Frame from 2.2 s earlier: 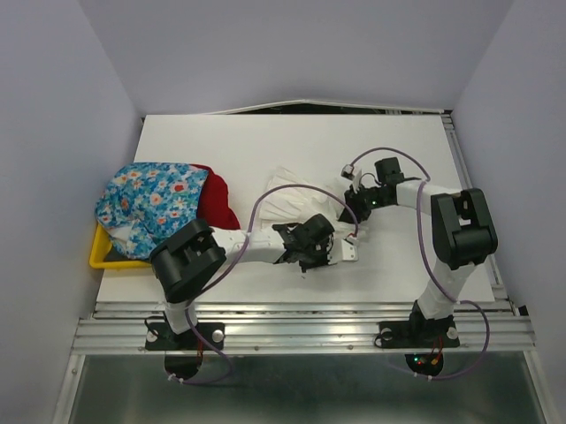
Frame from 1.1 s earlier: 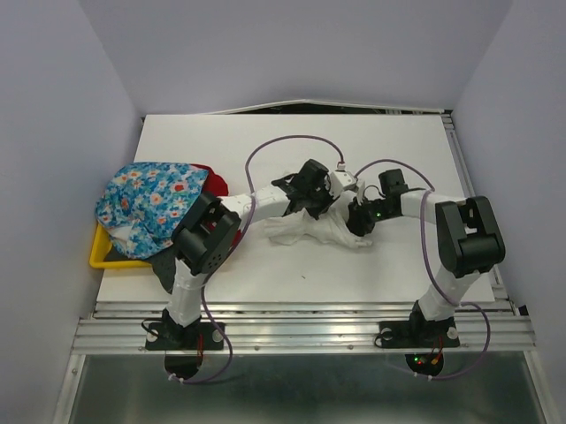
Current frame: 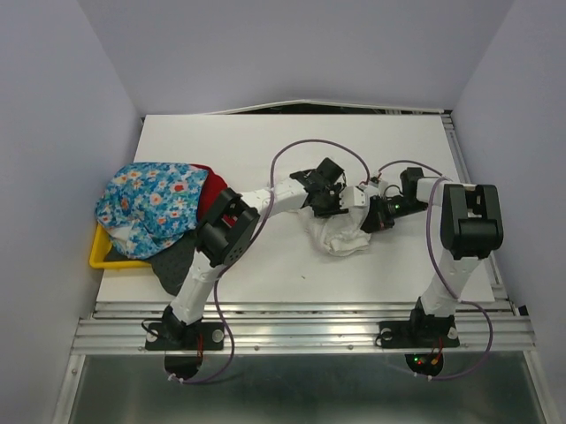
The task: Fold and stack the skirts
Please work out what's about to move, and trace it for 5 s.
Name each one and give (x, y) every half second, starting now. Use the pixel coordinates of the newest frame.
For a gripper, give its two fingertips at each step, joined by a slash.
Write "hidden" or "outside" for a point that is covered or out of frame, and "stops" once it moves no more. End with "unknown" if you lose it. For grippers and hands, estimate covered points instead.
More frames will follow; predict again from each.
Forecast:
white pleated skirt: (333, 217) (326, 214) (317, 210) (316, 209) (317, 215) (320, 227) (323, 238) (332, 250) (329, 249) (324, 249) (335, 243)
robot's left gripper: (327, 202)/(328, 213) (320, 176)/(323, 201) (314, 220)/(315, 250) (325, 240)/(324, 268) (326, 254)/(326, 254) (329, 268)/(329, 268) (329, 279)/(329, 279) (330, 226)/(330, 226) (316, 227)/(316, 227) (319, 231)/(319, 231) (325, 227)/(326, 229)
robot's right gripper: (359, 233)/(359, 233) (355, 233)/(359, 233) (364, 205)/(368, 204) (337, 192)/(340, 190) (324, 211)/(326, 210) (323, 190)/(329, 184) (320, 201)/(323, 199) (319, 225)/(319, 225) (320, 228)/(320, 228) (320, 222)/(323, 220) (374, 175)/(386, 171)

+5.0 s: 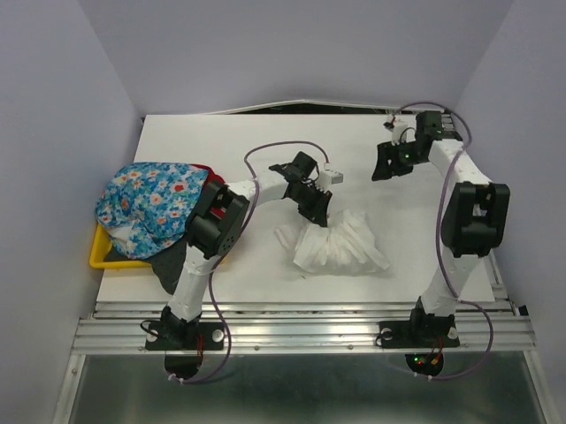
white pleated skirt: (334, 243) (340, 244) (342, 236) (348, 220) (395, 175) (414, 153) stops
blue floral skirt: (149, 206) (149, 206) (149, 206) (149, 206) (149, 206) (149, 206) (149, 206) (149, 206) (149, 206) (149, 204) (165, 196)
robot's left gripper: (325, 228)/(326, 228) (327, 223)/(332, 225) (315, 205)/(332, 214) (277, 145)/(299, 160) (257, 163)/(279, 180) (242, 164)/(265, 178) (215, 137)/(240, 146) (160, 166)/(188, 172) (160, 216)/(185, 230) (183, 216)/(195, 226) (177, 180)/(178, 180)
robot's right gripper: (371, 179)/(383, 176) (342, 211)/(352, 205) (328, 228)/(348, 221) (331, 215)/(355, 209) (382, 177)/(405, 170) (398, 155)/(420, 148) (409, 121)/(435, 112) (357, 173)/(379, 163) (351, 192)/(374, 186) stops

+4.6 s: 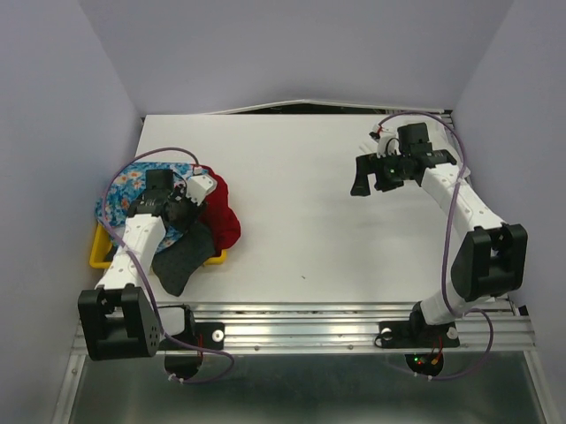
blue floral skirt: (149, 204) (168, 195) (216, 205) (268, 220) (319, 234) (332, 245) stops
robot's left gripper: (184, 216)/(192, 223) (176, 169)/(177, 169) (270, 163)/(270, 163) (301, 226)/(301, 226) (331, 185)/(331, 186) (283, 255)/(283, 255) (281, 244)/(283, 258) (283, 232)/(289, 254) (294, 242)/(298, 267) (316, 239)/(309, 262) (323, 248)/(314, 261)
robot's right gripper: (351, 192)/(374, 186) (352, 190)/(374, 184) (353, 191)/(375, 184) (357, 220)/(372, 215) (354, 224)/(367, 219) (362, 226)/(377, 220) (372, 239)/(385, 230) (376, 255)/(386, 245) (382, 260)/(390, 252) (376, 241)/(383, 236) (368, 223)/(374, 218)

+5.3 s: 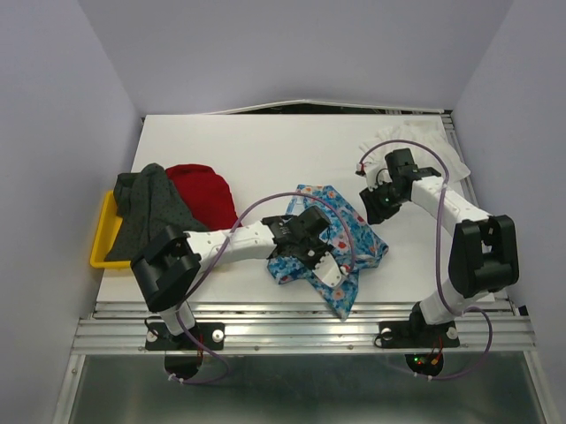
blue floral skirt: (329, 245) (329, 245) (328, 245) (328, 245) (328, 245) (326, 236) (317, 211) (313, 199) (313, 199) (316, 194) (326, 167)
robot's left gripper: (320, 253)/(320, 253) (326, 221)/(326, 221) (306, 187)/(306, 187) (320, 219)/(308, 237) (317, 242)/(303, 253) (315, 242)/(315, 242) (303, 155)/(303, 155) (279, 183)/(279, 183) (280, 180)/(280, 180) (277, 175)/(277, 175) (261, 135)/(261, 135)
robot's right gripper: (368, 222)/(375, 217) (371, 220)/(381, 213) (373, 214)/(391, 202) (372, 225)/(389, 213) (373, 228)/(389, 217) (375, 231)/(393, 219) (384, 212)/(405, 201) (379, 213)/(390, 209) (355, 203)/(367, 204) (360, 196)/(360, 196) (394, 132)/(394, 132)

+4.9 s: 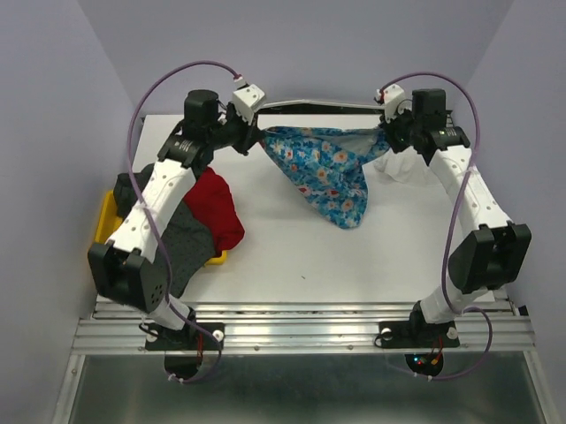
blue floral skirt: (327, 167) (315, 165) (311, 129) (310, 158) (310, 188) (309, 193) (307, 193) (307, 189) (313, 173) (318, 156) (319, 136)
robot's left gripper: (262, 134)/(262, 134) (259, 130)/(259, 130) (262, 79)/(262, 79) (263, 165)/(263, 165) (267, 205)/(271, 228) (265, 213)/(275, 228) (265, 232)/(268, 250) (267, 233)/(261, 252) (264, 244)/(261, 250) (275, 174)/(275, 174) (255, 113)/(255, 113)
robot's right gripper: (392, 137)/(392, 137) (393, 114)/(393, 114) (394, 62)/(394, 62) (383, 156)/(383, 155) (365, 214)/(375, 191) (373, 217)/(387, 211) (372, 226)/(383, 223) (369, 225)/(370, 225) (370, 220)/(370, 220) (382, 151)/(382, 151) (399, 110)/(399, 110)

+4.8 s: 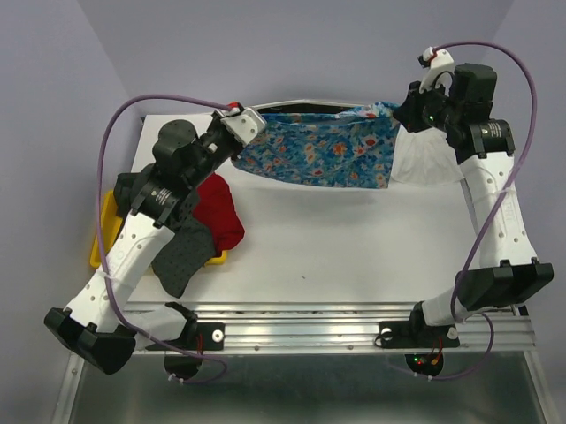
blue floral skirt: (320, 148) (316, 118) (317, 89) (315, 146) (314, 208) (321, 219) (326, 224) (329, 233) (322, 246) (315, 247) (322, 242)
robot's left gripper: (253, 115)/(253, 115) (264, 119)/(264, 119) (251, 66)/(251, 66) (264, 199)/(264, 199) (293, 266)/(293, 266) (305, 231)/(305, 243) (275, 242)/(275, 243) (309, 276)/(309, 276) (328, 295)/(327, 298) (287, 158)/(290, 162) (280, 162)/(284, 168)
robot's right gripper: (400, 110)/(401, 110) (385, 109)/(385, 109) (385, 58)/(385, 58) (372, 180)/(372, 180) (389, 230)/(389, 230) (391, 219)/(405, 210) (392, 232)/(403, 227) (393, 226)/(401, 222) (372, 212)/(379, 207) (367, 194)/(368, 193) (368, 180)/(368, 180)

